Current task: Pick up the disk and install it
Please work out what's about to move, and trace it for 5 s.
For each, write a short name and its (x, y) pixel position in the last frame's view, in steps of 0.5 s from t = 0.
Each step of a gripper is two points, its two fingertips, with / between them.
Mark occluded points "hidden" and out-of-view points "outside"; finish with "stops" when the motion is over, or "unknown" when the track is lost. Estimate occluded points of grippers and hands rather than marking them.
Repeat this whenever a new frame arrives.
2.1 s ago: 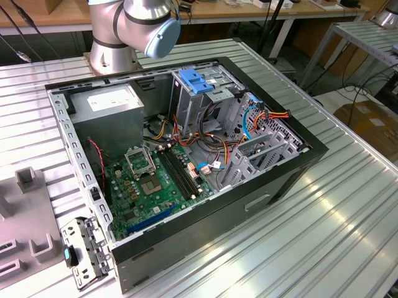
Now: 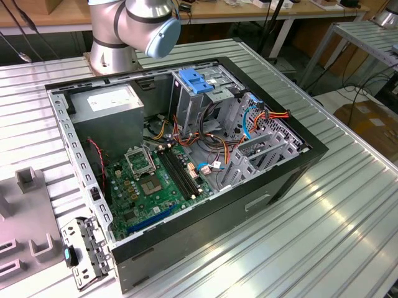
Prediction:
hard disk in blue caddy: hidden hidden hidden hidden hidden hidden hidden hidden hidden (1, 92) (2, 81)

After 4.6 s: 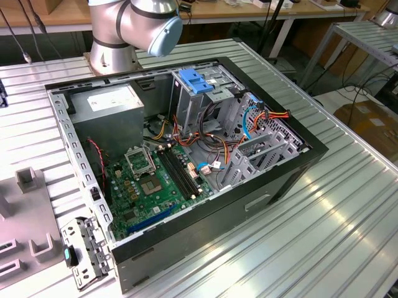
hard disk in blue caddy: (1, 92) (3, 78) (5, 66) (7, 58) (10, 52) (15, 49) (21, 48) (27, 47) (34, 47) (40, 46) (45, 45)
gripper: outside outside outside outside outside outside outside outside outside outside/(1, 30) (8, 18)/(12, 29)

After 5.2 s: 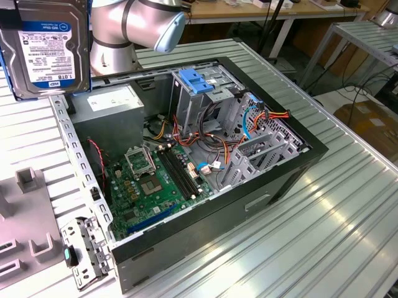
hard disk in blue caddy: (47, 45) (53, 46) (57, 48) (59, 49) (60, 50) (60, 50) (67, 49) (83, 46) (94, 47) (101, 51) (108, 55)
gripper: (12, 18)/(15, 29) (20, 17)/(24, 29) (24, 19)/(27, 30) (26, 22)/(30, 33) (27, 22)/(31, 33) (27, 22)/(31, 33) (28, 22)/(32, 33) (50, 21)/(55, 32) (64, 23)/(69, 34) (75, 28)/(81, 39) (84, 32)/(89, 42)

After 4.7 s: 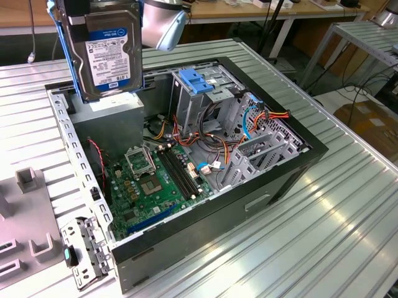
hard disk in blue caddy: (104, 53) (110, 56) (114, 58) (114, 58) (114, 58) (115, 59) (116, 61) (120, 65) (123, 69) (127, 73) (130, 77)
gripper: (77, 30)/(83, 40) (88, 34)/(94, 44) (90, 37)/(96, 47) (90, 37)/(96, 47) (90, 37)/(96, 47) (91, 38)/(96, 48) (92, 40)/(98, 50) (94, 43)/(100, 54) (96, 46)/(102, 57) (100, 52)/(106, 64) (105, 56)/(112, 68)

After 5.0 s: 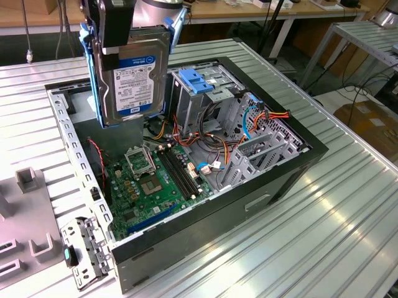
hard disk in blue caddy: (130, 77) (132, 77) (134, 76) (135, 74) (137, 73) (139, 76) (145, 82) (152, 87) (163, 90) (174, 92) (185, 95)
gripper: (105, 56)/(112, 68) (110, 56)/(117, 67) (110, 56)/(117, 68) (111, 53)/(118, 64) (111, 50)/(118, 61) (114, 54)/(122, 66) (118, 60)/(126, 72) (124, 67)/(132, 81) (129, 75)/(138, 89) (143, 80)/(153, 94) (160, 78)/(170, 91)

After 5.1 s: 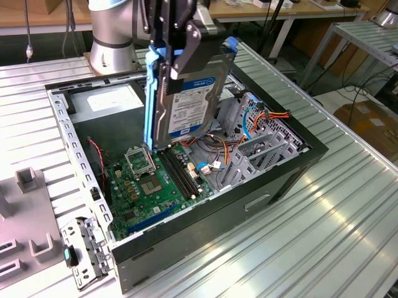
hard disk in blue caddy: (187, 96) (201, 93) (214, 91) (226, 89) (234, 92) (241, 96) (252, 99) (264, 99) (271, 97) (275, 97) (275, 97)
gripper: (163, 77)/(173, 91) (181, 74)/(192, 87) (193, 72)/(203, 85) (206, 70)/(216, 82) (215, 71)/(226, 82) (223, 77)/(235, 89) (237, 81)/(249, 94) (251, 80)/(263, 91) (259, 78)/(271, 90) (264, 78)/(276, 89) (264, 78)/(276, 89)

